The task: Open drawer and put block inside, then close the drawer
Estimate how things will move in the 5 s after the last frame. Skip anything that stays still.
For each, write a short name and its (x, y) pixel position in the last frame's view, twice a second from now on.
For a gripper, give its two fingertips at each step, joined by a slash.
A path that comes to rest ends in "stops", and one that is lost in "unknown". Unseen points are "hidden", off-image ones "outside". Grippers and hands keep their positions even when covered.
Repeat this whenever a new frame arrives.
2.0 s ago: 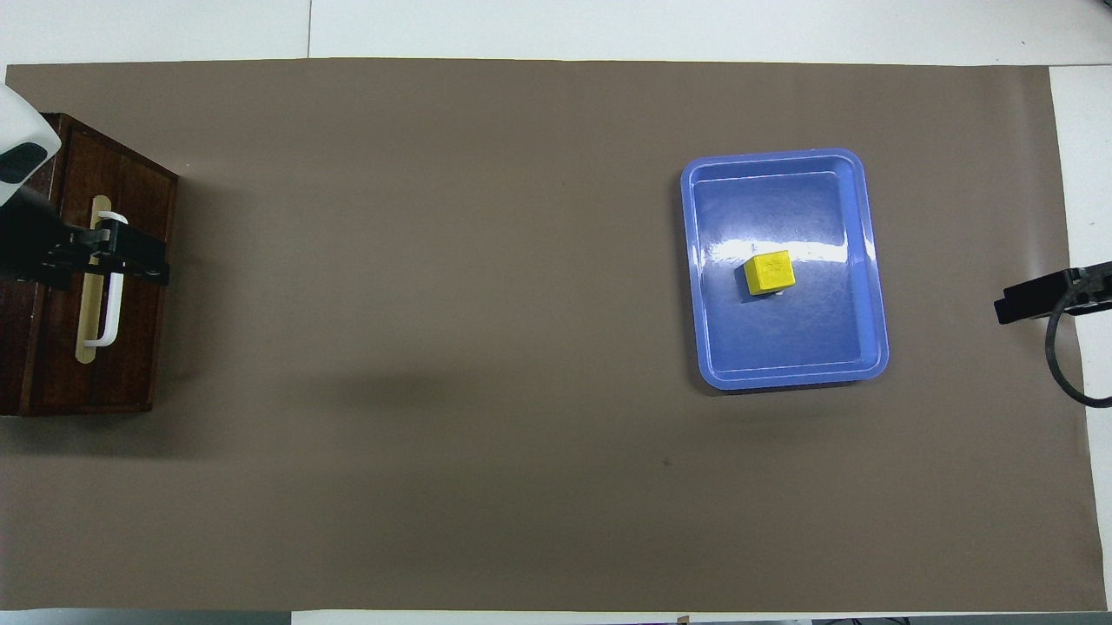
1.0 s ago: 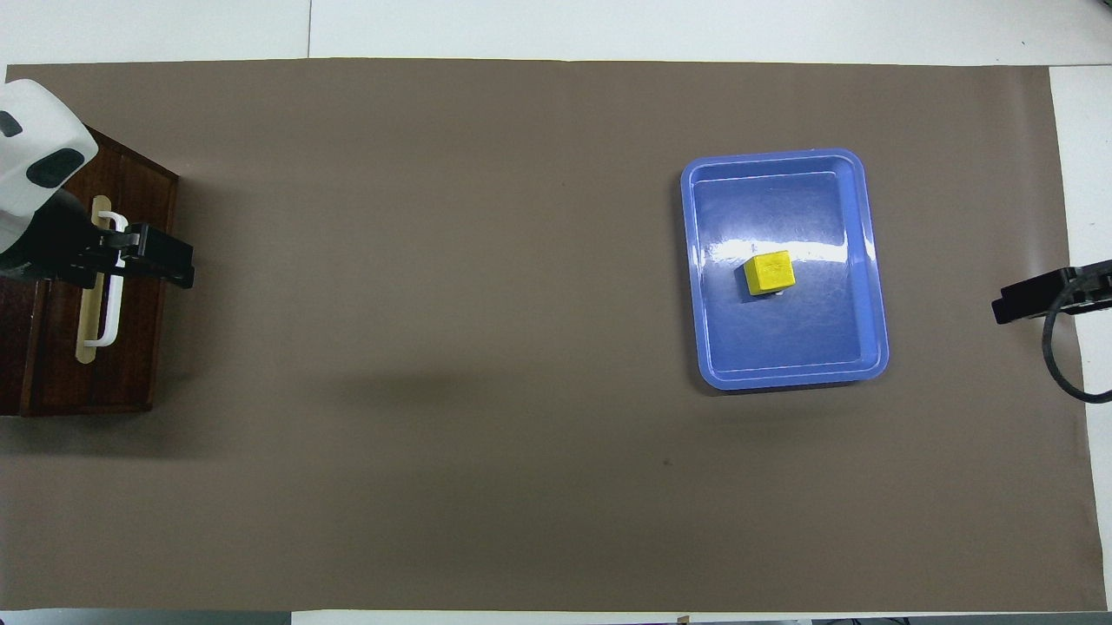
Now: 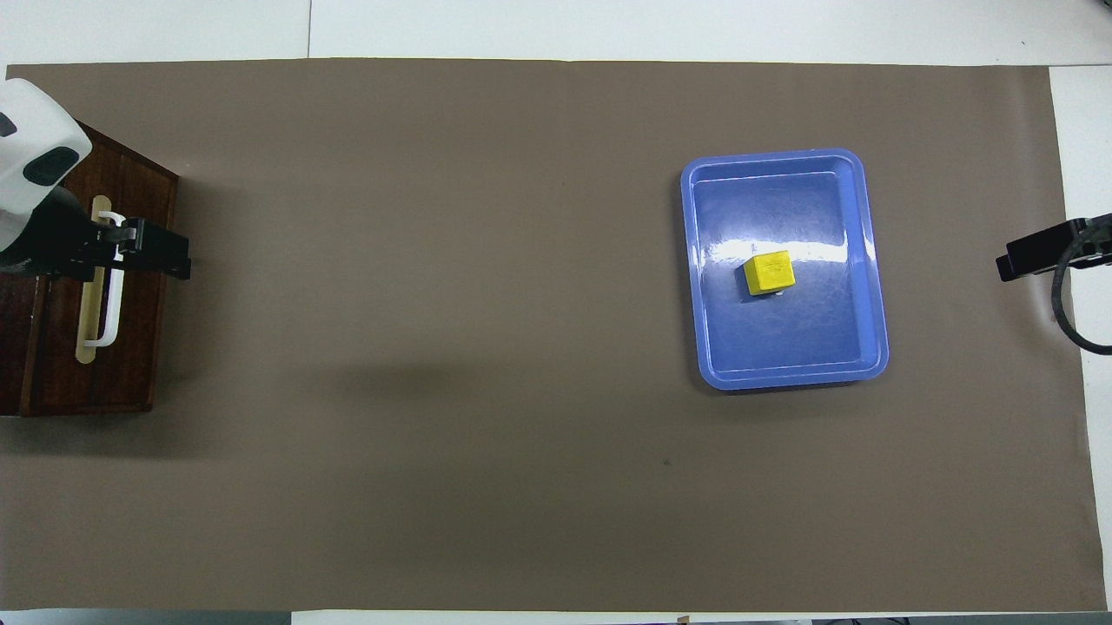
wooden drawer with white handle: (101, 273) (101, 273) (101, 273) (101, 273) (105, 273) (129, 273) (129, 273) (129, 273) hidden hidden (129, 273)
robot's left gripper: (182, 264)/(91, 266) (196, 261)/(108, 257) (196, 265)/(113, 242) (179, 264)/(100, 241) (202, 272)/(126, 254) (301, 270)/(230, 256) (297, 265)/(222, 255) (286, 230)/(200, 238) (396, 260)/(313, 298) (439, 247)/(374, 305) (444, 231)/(398, 303)
robot's right gripper: (1105, 253)/(1008, 267) (1100, 251)/(1004, 266) (1104, 203)/(1017, 242) outside/(1038, 248) outside/(1032, 251) (1041, 253)/(957, 249) (937, 276)/(877, 227) (856, 269)/(831, 202) (819, 275)/(801, 210) (804, 281)/(788, 219) (791, 297)/(774, 237)

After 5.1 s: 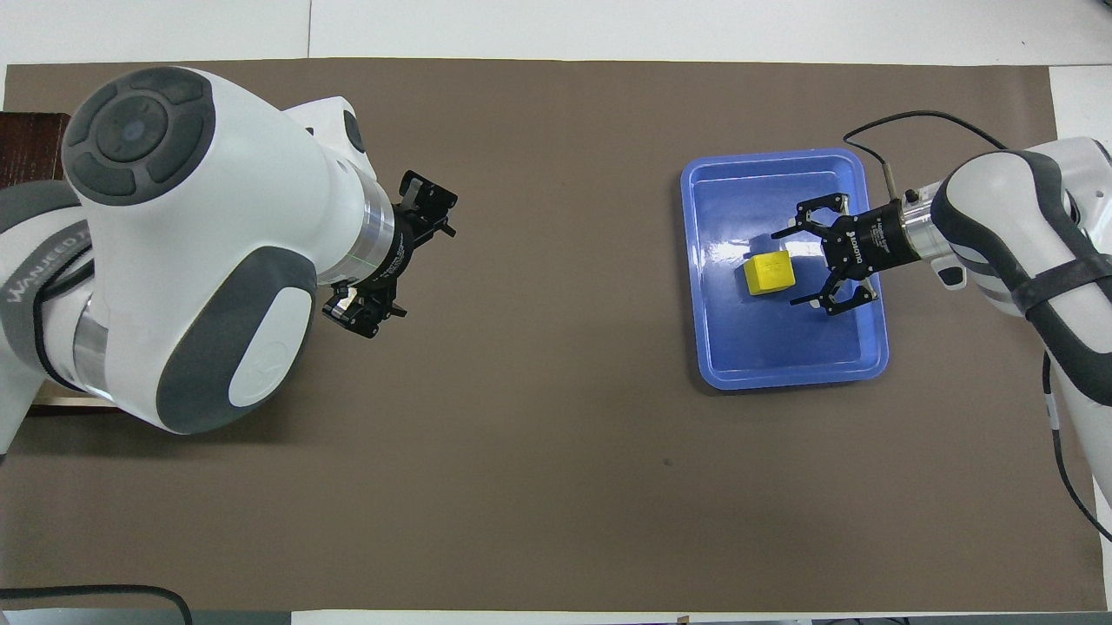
yellow block: (770, 273) (769, 273) (767, 276) (765, 271) (742, 242) (653, 236) (571, 246) (521, 250) (526, 241) (526, 241) (411, 221)
robot's left gripper: (443, 229)/(399, 302) (442, 222)/(420, 301) (433, 225)/(428, 302) (424, 224)/(426, 298) (419, 222)/(423, 297) (418, 220)/(424, 295) (458, 228)/(471, 302) (495, 217)/(512, 286) (505, 225)/(516, 266) (505, 224)/(516, 265) (427, 209)/(433, 252)
robot's right gripper: (791, 299)/(774, 239) (789, 307)/(771, 249) (781, 291)/(772, 257) (778, 287)/(768, 253) (774, 248)/(763, 211) (660, 252)/(649, 214) (569, 269)/(560, 229) (536, 272)/(529, 230) (540, 263)/(534, 222) (541, 262)/(535, 221) (549, 268)/(545, 197)

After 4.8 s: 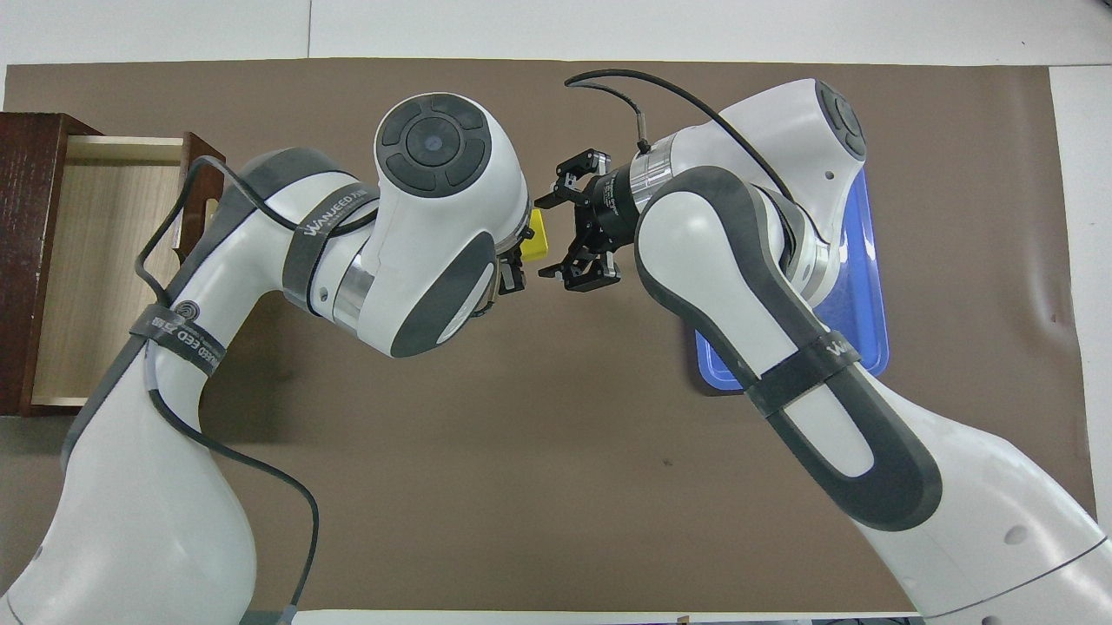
yellow block: (523, 234) (283, 207) (104, 226) (121, 267) (132, 296) (134, 300) (126, 302) (97, 302) hidden hidden hidden
wooden drawer with white handle: (129, 273) (129, 273) (129, 273) (129, 273) (129, 273) (129, 273) (124, 273) (111, 273) (102, 273) stops
robot's left gripper: (500, 219)/(510, 260) (272, 184)/(273, 232) (95, 200)/(87, 247) (107, 250)/(98, 293) (120, 261)/(110, 311) (130, 200)/(116, 278) (217, 224)/(201, 294) (135, 219)/(123, 291) (98, 228)/(78, 299) (98, 227)/(72, 297) (146, 233)/(74, 294)
robot's right gripper: (544, 269)/(540, 207) (565, 250)/(563, 178) (683, 206)/(681, 128) (805, 234)/(774, 155) (977, 235)/(900, 196) (1091, 239)/(994, 245) (1090, 270)/(995, 277) stops

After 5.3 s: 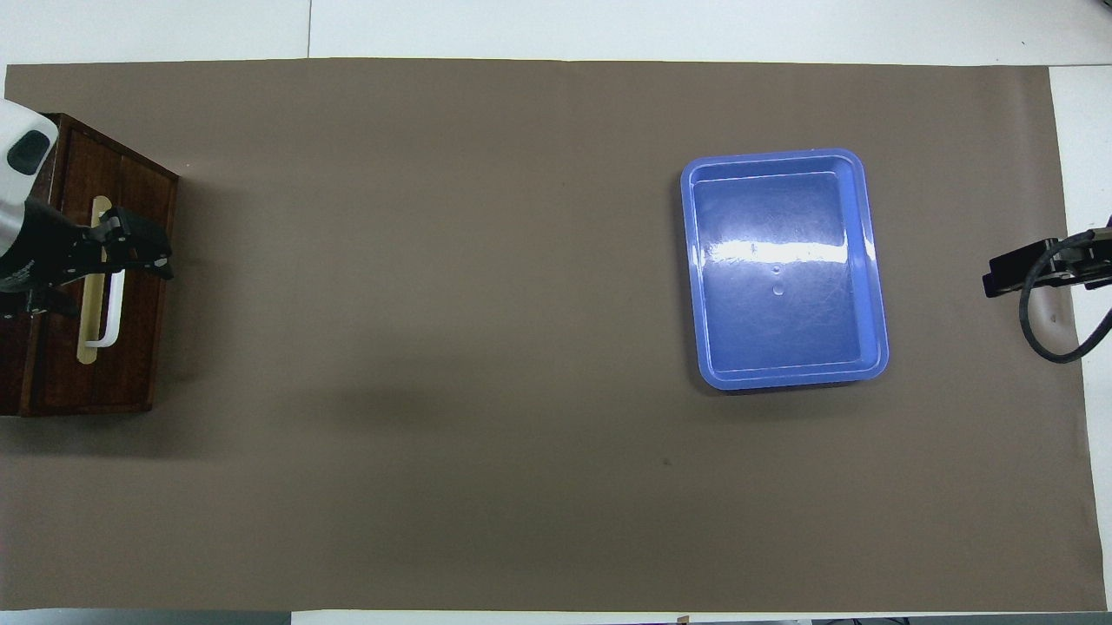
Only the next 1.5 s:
robot's left gripper: (163, 267)/(73, 301) (174, 287)/(80, 297) (179, 286)/(85, 291) (152, 292)/(58, 293)

